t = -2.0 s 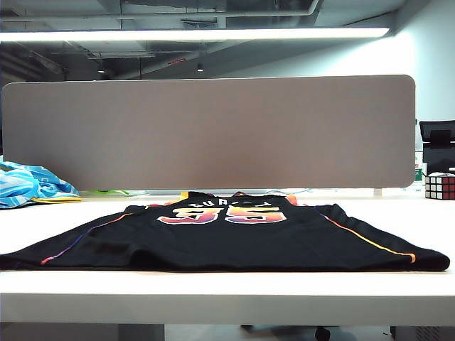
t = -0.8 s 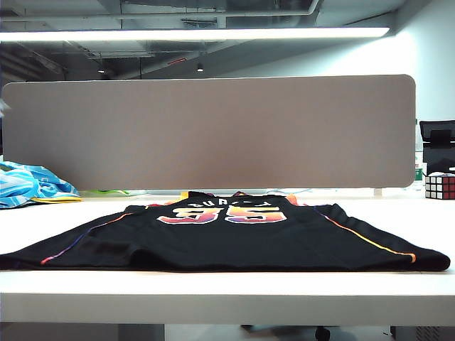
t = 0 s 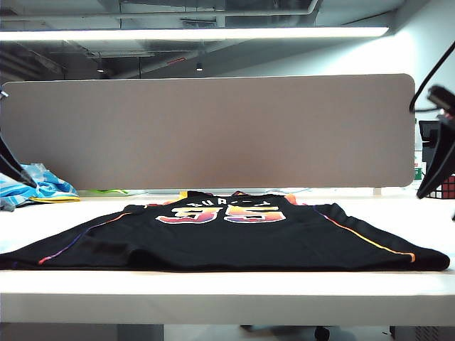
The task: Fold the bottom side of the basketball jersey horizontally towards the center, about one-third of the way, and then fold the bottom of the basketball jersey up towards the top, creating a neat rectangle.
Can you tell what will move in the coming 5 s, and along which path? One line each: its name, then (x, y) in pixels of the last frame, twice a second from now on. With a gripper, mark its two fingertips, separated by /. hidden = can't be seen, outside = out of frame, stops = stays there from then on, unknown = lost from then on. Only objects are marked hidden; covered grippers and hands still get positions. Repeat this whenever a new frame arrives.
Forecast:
black basketball jersey: (225, 233) (225, 233) (225, 233) (225, 233) (225, 233) (225, 233) (223, 234) (221, 237) (223, 214) (226, 207) (219, 205)
robot's left gripper: (12, 213)/(33, 191) outside/(16, 198) outside/(37, 234) (3, 262)/(43, 241) outside/(34, 247) outside/(40, 247) (23, 277)/(61, 250) (47, 272)/(50, 270) outside (11, 134)/(14, 132) (98, 154)/(100, 153)
robot's right gripper: (418, 201)/(454, 224) (417, 224)/(452, 247) (423, 230)/outside (429, 238)/outside (408, 245)/(452, 268) (391, 245)/(432, 269) (370, 243)/(408, 268) (394, 265)/(397, 267) outside (441, 101)/(444, 102) (359, 143)/(361, 144)

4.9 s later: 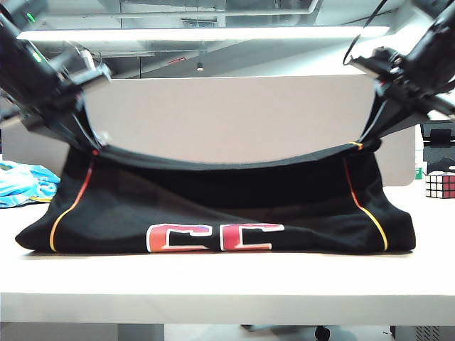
black basketball jersey: (219, 203) (221, 219) (223, 227) (223, 227) (223, 227) (221, 228) (219, 229) (228, 200) (226, 191) (222, 220) (222, 220)
robot's left gripper: (94, 149)/(97, 148) (84, 174)/(121, 165) (37, 221)/(86, 208) (25, 254)/(77, 238) (32, 251)/(84, 234) (49, 249)/(92, 232) (67, 240)/(70, 239) (21, 146)/(23, 144) (108, 129)/(109, 128) (81, 130)/(109, 119) (46, 62)/(49, 61)
robot's right gripper: (362, 143)/(364, 144) (352, 132)/(379, 142) (389, 156)/(426, 170) (380, 190)/(417, 211) (373, 224)/(416, 251) (357, 225)/(394, 249) (379, 230)/(382, 232) (435, 118)/(438, 120) (340, 125)/(342, 127) (329, 100)/(360, 116) (381, 54)/(384, 55)

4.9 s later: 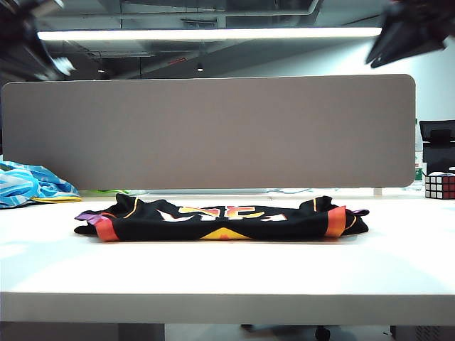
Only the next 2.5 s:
robot's left gripper: (57, 75)/(59, 74) outside outside outside outside outside
robot's right gripper: (367, 62)/(374, 65) outside outside outside outside outside

